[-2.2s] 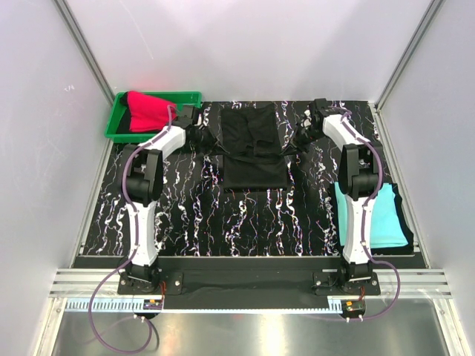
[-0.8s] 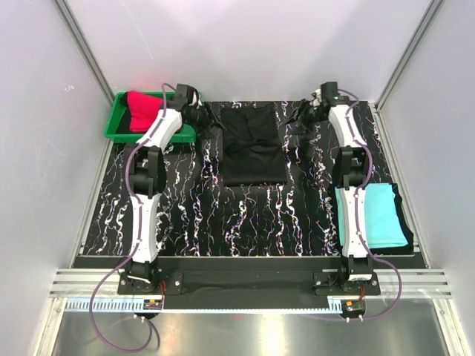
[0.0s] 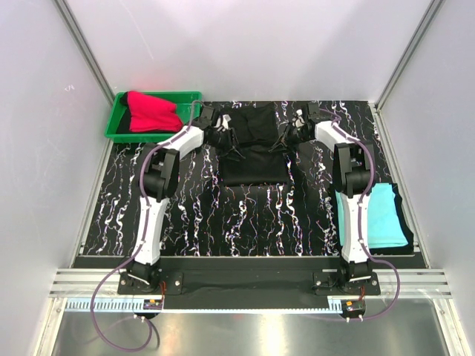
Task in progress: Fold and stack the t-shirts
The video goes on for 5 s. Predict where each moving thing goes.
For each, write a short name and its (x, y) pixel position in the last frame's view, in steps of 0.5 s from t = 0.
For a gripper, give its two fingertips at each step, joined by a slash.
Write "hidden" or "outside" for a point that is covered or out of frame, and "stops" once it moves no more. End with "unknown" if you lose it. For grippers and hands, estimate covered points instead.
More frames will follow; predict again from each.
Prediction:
black t-shirt: (253, 146) (252, 142) (255, 138) (255, 138) (255, 138) (255, 155) (251, 181) (250, 188) stops
robot's left gripper: (239, 159)/(244, 156) (234, 146)/(238, 143) (231, 136)/(234, 132) (241, 136)/(246, 133) (239, 171)/(244, 168) (235, 188)/(239, 185) (222, 221)/(229, 218) (239, 174)/(244, 171) (231, 184)/(235, 181) (229, 182)/(234, 178) (234, 143)/(239, 140)
robot's right gripper: (270, 151)/(270, 151) (268, 147)/(268, 147) (276, 133)/(276, 133) (279, 136)/(280, 139) (277, 166)/(278, 169) (278, 187)/(280, 189) (281, 227)/(284, 229) (265, 178)/(265, 178) (264, 184)/(264, 184) (277, 178)/(277, 178) (276, 145)/(277, 146)

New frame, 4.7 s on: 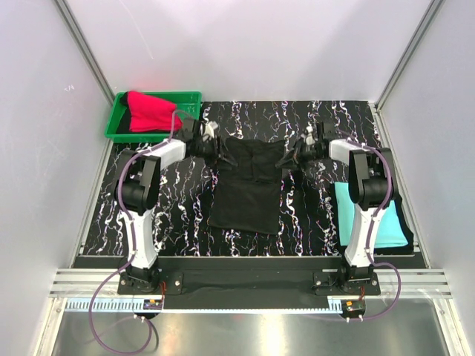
robot's left gripper: (231, 167)/(236, 163) (235, 151)/(239, 147) (232, 141)/(238, 137) (213, 136)/(222, 133) (206, 204)/(214, 199) (208, 219)/(215, 212) (213, 220)/(219, 210) (215, 216)/(219, 208) (215, 215)/(218, 207) (215, 212)/(216, 210) (212, 214)/(212, 214)
robot's right gripper: (277, 166)/(277, 166) (276, 146)/(276, 147) (281, 136)/(283, 140) (294, 142)/(309, 152) (278, 182)/(292, 195) (272, 225)/(286, 235) (277, 222)/(283, 235) (275, 220)/(279, 232) (274, 219)/(277, 229) (275, 224)/(275, 224) (278, 225)/(278, 225)

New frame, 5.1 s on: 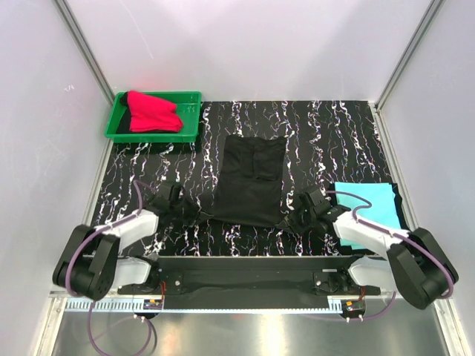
black t-shirt: (250, 182) (250, 196) (245, 212) (243, 216) (243, 209) (244, 200) (245, 195) (246, 190) (246, 189) (249, 191) (252, 192)
robot's left gripper: (211, 215)/(211, 215) (206, 223)/(206, 223) (197, 239)/(197, 239) (194, 235)/(194, 235) (199, 204)/(199, 204) (211, 175)/(211, 175) (221, 161)/(221, 161) (217, 154)/(222, 150) (197, 163)/(211, 158) (217, 199)/(227, 196) (209, 166)/(221, 164)
robot's right gripper: (278, 226)/(278, 226) (276, 238)/(276, 238) (270, 257)/(270, 257) (269, 259)/(269, 259) (270, 224)/(270, 224) (280, 204)/(280, 204) (281, 190)/(281, 190) (279, 178)/(283, 182) (285, 168)/(299, 179) (287, 190)/(301, 200) (287, 169)/(298, 176)

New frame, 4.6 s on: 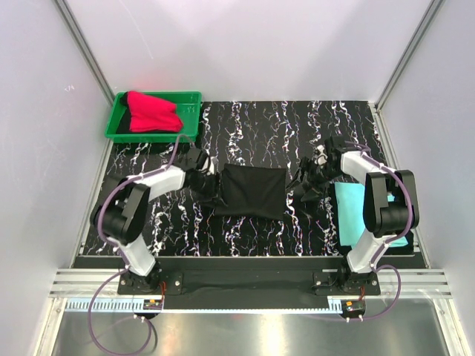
robot's left gripper: (216, 205)/(226, 203) (213, 161)/(224, 159) (218, 168)/(229, 166) (224, 167)/(229, 166) (225, 165)/(229, 164) (228, 164)/(228, 164) (225, 158)/(225, 158) (219, 165)/(219, 165) (216, 162)/(216, 162) (208, 165)/(212, 163) (207, 154)/(214, 152)
robot's right gripper: (288, 189)/(301, 199) (287, 165)/(296, 171) (283, 167)/(291, 172) (281, 168)/(286, 171) (279, 166)/(286, 172) (282, 170)/(282, 170) (282, 162)/(282, 162) (278, 158)/(278, 158) (275, 155)/(275, 155) (273, 150)/(276, 152) (271, 147)/(277, 152)

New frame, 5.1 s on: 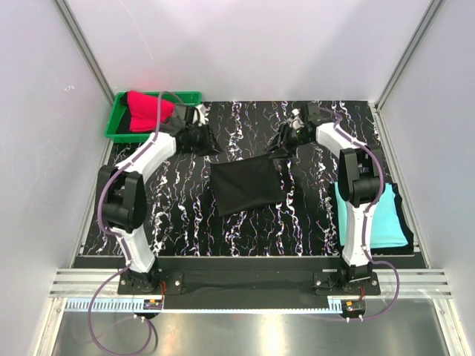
black t-shirt: (247, 184) (247, 184) (250, 181) (249, 180) (250, 180) (250, 180) (248, 180) (247, 179) (246, 178) stops
robot's left gripper: (217, 153)/(221, 152) (224, 169)/(226, 168) (216, 165)/(222, 162) (220, 152)/(228, 150) (232, 169)/(237, 166) (248, 171)/(253, 169) (248, 194)/(255, 192) (235, 171)/(242, 169) (223, 163)/(229, 160) (208, 150)/(220, 147) (219, 198)/(230, 190)
robot's right gripper: (265, 153)/(269, 158) (262, 160)/(262, 161) (271, 150)/(273, 155) (272, 147)/(276, 154) (270, 187)/(271, 188) (264, 182)/(265, 184) (279, 190)/(279, 192) (266, 159)/(268, 161) (272, 151)/(273, 155) (284, 147)/(288, 155) (279, 178)/(287, 187)

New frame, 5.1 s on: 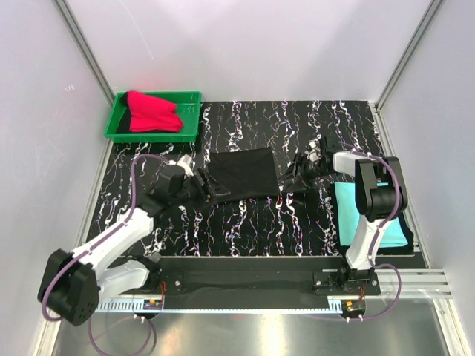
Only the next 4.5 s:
robot's left gripper: (217, 200)/(229, 191) (218, 207)/(227, 195) (219, 213)/(225, 199) (238, 215)/(244, 202) (251, 204)/(253, 194) (250, 205)/(252, 196) (249, 199)/(249, 198) (248, 187)/(248, 187) (247, 185)/(247, 185) (246, 182)/(246, 182)
robot's right gripper: (278, 181)/(287, 190) (266, 190)/(275, 198) (247, 203)/(259, 210) (280, 196)/(297, 204) (282, 197)/(302, 204) (280, 187)/(299, 194) (271, 185)/(287, 194) (263, 170)/(273, 183) (259, 170)/(266, 185) (257, 170)/(263, 182)

